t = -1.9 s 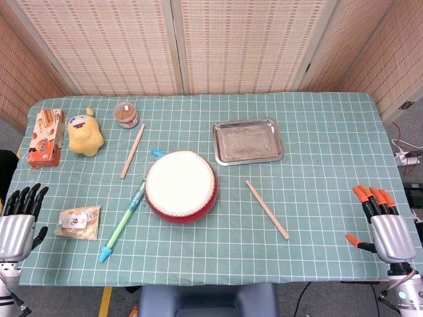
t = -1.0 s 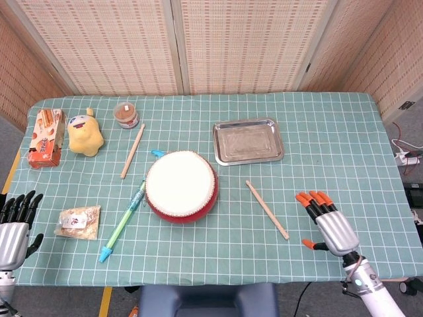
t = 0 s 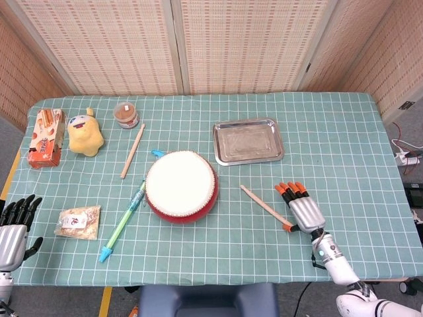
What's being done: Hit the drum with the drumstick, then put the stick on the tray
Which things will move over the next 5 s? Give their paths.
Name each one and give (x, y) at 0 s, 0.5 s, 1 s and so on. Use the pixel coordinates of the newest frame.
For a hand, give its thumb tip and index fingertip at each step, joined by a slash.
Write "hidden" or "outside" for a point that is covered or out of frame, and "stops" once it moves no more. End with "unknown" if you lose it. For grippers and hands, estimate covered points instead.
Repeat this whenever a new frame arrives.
wooden drumstick: (267, 207) (271, 200) (273, 199) (274, 201) (271, 196) (273, 191) (275, 186) (280, 184) (287, 185) (285, 188) (279, 189)
right robot hand: (284, 226)/(276, 187) (275, 216)/(269, 188) (262, 204)/(260, 190) (259, 202)/(257, 193) (260, 198)/(258, 192) (271, 188)/(274, 177) (276, 181)/(270, 169) (280, 181)/(270, 170) (281, 191)/(270, 180) (277, 200)/(267, 192) (269, 211)/(266, 203)

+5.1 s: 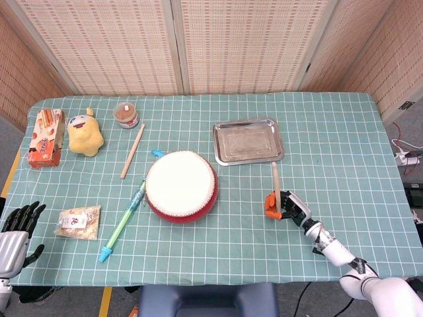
wooden drumstick: (277, 190) (280, 195) (271, 190) (245, 180) (211, 174) (208, 167) (223, 169) (214, 166) (216, 167) (223, 172) (219, 170)
right robot hand: (267, 213)/(266, 205) (262, 207)/(268, 203) (260, 197)/(265, 195) (245, 186)/(248, 184) (217, 181)/(214, 176) (212, 173)/(212, 168) (223, 174)/(222, 170) (216, 171)/(218, 167) (218, 172)/(220, 168) (225, 177)/(223, 173) (221, 174)/(221, 170)

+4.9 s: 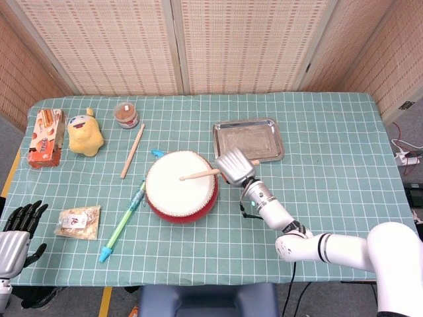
wooden drumstick: (219, 170) (215, 167) (222, 174) (221, 173) (227, 165) (249, 150) (251, 149) (245, 153) (237, 143) (235, 139) (234, 136)
left robot hand: (45, 244)/(48, 205) (44, 244)/(47, 204) (44, 244)/(47, 205) (45, 244)/(48, 205) (45, 244)/(47, 205) (44, 245)/(46, 205) (42, 246)/(44, 206) (41, 247)/(43, 207) (42, 246)/(44, 206) (47, 238)/(49, 199) (51, 233)/(54, 193)
right robot hand: (222, 175)/(221, 171) (217, 172)/(219, 168) (225, 179)/(223, 174) (224, 177)/(223, 173) (229, 170)/(231, 166) (250, 155)/(252, 151) (253, 153)/(252, 142) (254, 153)/(251, 135) (256, 150)/(254, 119) (287, 165)/(284, 131) (321, 195)/(320, 157)

